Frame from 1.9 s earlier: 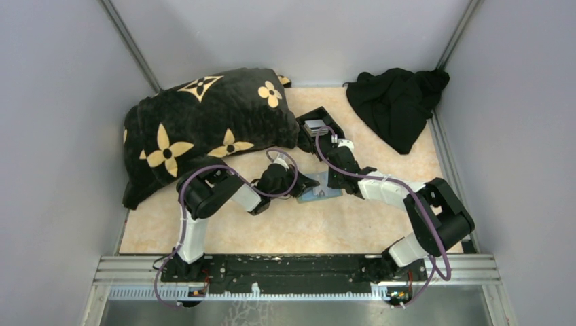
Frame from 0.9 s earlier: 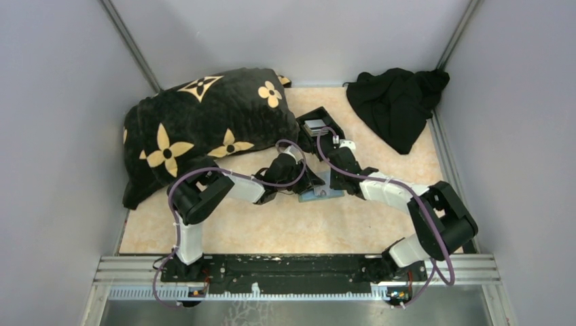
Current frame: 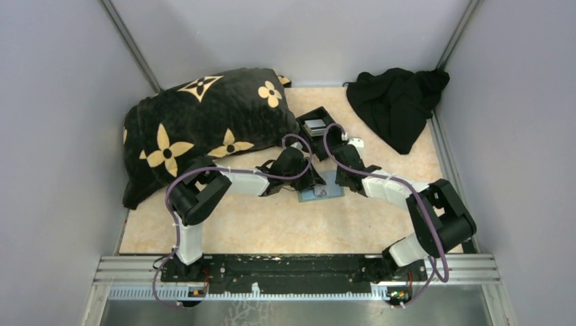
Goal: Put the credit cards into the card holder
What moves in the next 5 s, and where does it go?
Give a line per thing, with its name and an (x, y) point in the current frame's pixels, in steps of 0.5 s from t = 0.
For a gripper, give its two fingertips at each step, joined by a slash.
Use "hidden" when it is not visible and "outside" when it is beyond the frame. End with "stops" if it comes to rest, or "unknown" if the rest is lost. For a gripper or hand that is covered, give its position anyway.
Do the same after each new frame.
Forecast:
robot's left gripper: (318, 186)/(324, 183) (321, 185)/(328, 182) (322, 186)/(329, 183) (322, 187)/(330, 184) (322, 188)/(329, 185) (321, 189)/(330, 185) (322, 188)/(331, 184) (323, 188)/(335, 183) (320, 187)/(340, 181) (320, 187)/(340, 181) (320, 187)/(337, 185)

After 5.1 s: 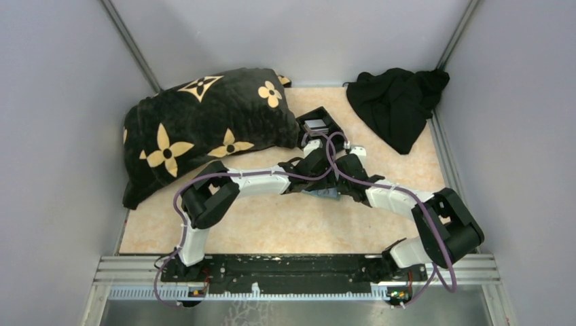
green card holder with blue sleeves: (322, 183) (322, 183) (322, 184) (320, 188) (315, 196) stops
silver credit card: (328, 185) (328, 185) (328, 186) (326, 190) (323, 195) stops
robot's left gripper: (320, 187)/(336, 185) (321, 188)/(334, 186) (319, 188)/(336, 187) (316, 191)/(335, 190) (312, 198)/(332, 196) (299, 196)/(318, 192) (300, 195)/(306, 194) (307, 193)/(308, 193) (311, 192)/(311, 192) (309, 192)/(309, 192) (299, 178)/(306, 177)

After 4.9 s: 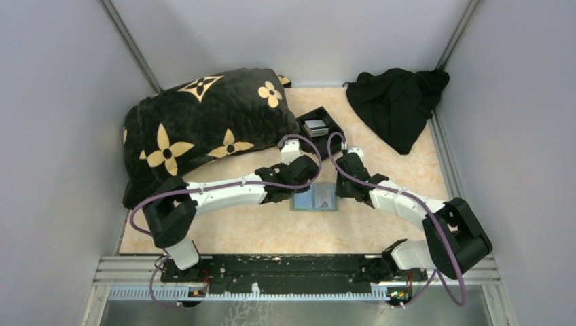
robot's left gripper: (300, 181)/(305, 180) (278, 149)/(300, 142) (297, 133)/(317, 127) (300, 141)/(318, 137) (307, 141)/(317, 139) (305, 141)/(318, 140) (292, 131)/(310, 128) (289, 132)/(301, 129) (295, 140)/(301, 139) (301, 142)/(307, 141) (302, 142)/(307, 141)
robot's right gripper: (337, 189)/(340, 189) (321, 132)/(331, 132) (322, 123)/(331, 122) (323, 117)/(332, 117) (321, 116)/(330, 117) (319, 120)/(327, 120) (314, 118)/(324, 118) (311, 121)/(321, 121) (310, 124)/(320, 124) (308, 124)/(319, 124) (306, 126)/(316, 125)

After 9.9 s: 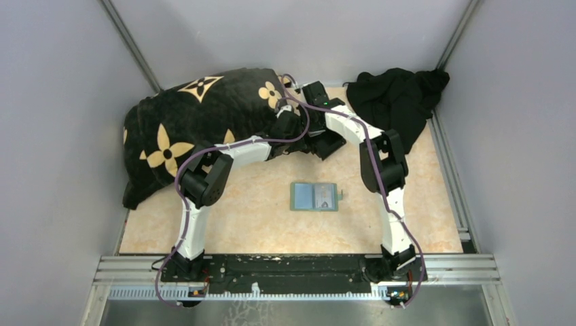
silver credit card: hidden hidden hidden (318, 124) (318, 124) (321, 122) hidden (314, 164) (309, 176) (303, 187) (301, 187)
robot's left gripper: (301, 144)/(306, 143) (302, 143)/(306, 142) (302, 143)/(306, 142) (301, 143)/(306, 142) (300, 144)/(306, 142) (289, 147)/(302, 142) (283, 145)/(298, 139) (284, 151)/(297, 150) (295, 160)/(303, 165) (294, 175)/(298, 181) (297, 185)/(297, 187)
robot's right gripper: (306, 129)/(307, 129) (309, 126)/(310, 125) (314, 121)/(314, 121) (323, 114)/(323, 114) (324, 116)/(324, 116) (328, 116)/(328, 116) (330, 112)/(330, 112) (327, 137)/(327, 137) (316, 175)/(316, 175) (309, 180)/(309, 180) (307, 179)/(307, 179)

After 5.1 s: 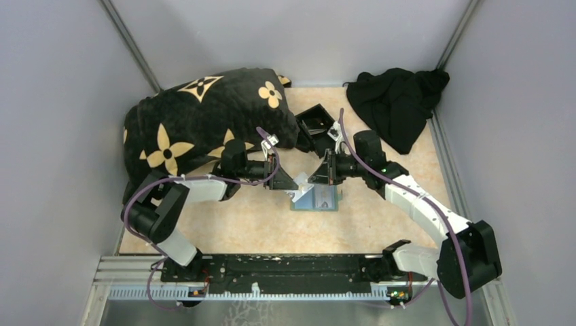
silver credit card: (301, 187) (296, 183) (294, 180) (296, 177) (299, 176) (301, 176) (302, 176) (305, 179) (309, 183) (314, 190) (317, 192)
robot's left gripper: (297, 186)/(297, 186) (298, 184)/(298, 184) (291, 177)/(291, 177) (294, 175)/(294, 175) (299, 175)/(299, 175) (303, 175)/(303, 175) (303, 178)/(303, 178) (299, 185)/(300, 179) (292, 189)/(293, 183) stops
robot's right gripper: (309, 179)/(309, 179) (309, 176)/(313, 175) (318, 180)/(324, 180) (313, 175)/(318, 175) (308, 175)/(313, 175) (307, 176)/(309, 176) (307, 177)/(307, 177) (308, 179)/(309, 179) (314, 182)/(314, 182) (320, 190)/(320, 190) (322, 192)/(322, 192)

